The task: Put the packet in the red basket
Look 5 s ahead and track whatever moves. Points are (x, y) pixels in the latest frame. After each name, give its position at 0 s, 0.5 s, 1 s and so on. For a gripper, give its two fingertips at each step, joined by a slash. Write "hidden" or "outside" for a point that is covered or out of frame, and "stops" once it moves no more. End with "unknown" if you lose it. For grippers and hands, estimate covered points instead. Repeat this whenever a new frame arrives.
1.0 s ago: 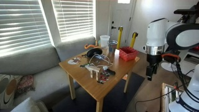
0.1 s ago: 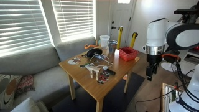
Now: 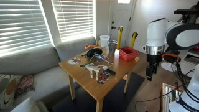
gripper: (154, 73)/(149, 79) (154, 73)/(149, 79) (147, 66)/(142, 71) (134, 61)/(126, 63) (119, 57)/(110, 59) (115, 57)/(106, 58) (111, 59)/(103, 59) (106, 63)/(98, 62) (102, 64)/(96, 62) (99, 64)/(95, 63) (97, 66)/(95, 65)

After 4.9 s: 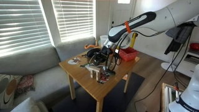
white and purple packet: (90, 67) (90, 67) (90, 67) (90, 67) (89, 67) (91, 62) (101, 53) (116, 45) (127, 44) (133, 46) (133, 49)
gripper: (97, 65)/(95, 64) (96, 65)/(95, 65) (95, 66)/(93, 65) (92, 65)/(92, 65) (90, 64)/(90, 64) (90, 58)/(90, 58) (100, 48)/(100, 48) (115, 39)/(115, 39) (128, 38)/(128, 38) (133, 41)/(133, 41) (134, 44)/(134, 44)

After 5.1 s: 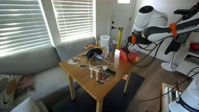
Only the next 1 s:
gripper: (133, 44)/(133, 44) (132, 45)/(129, 45) (133, 43)/(124, 42)

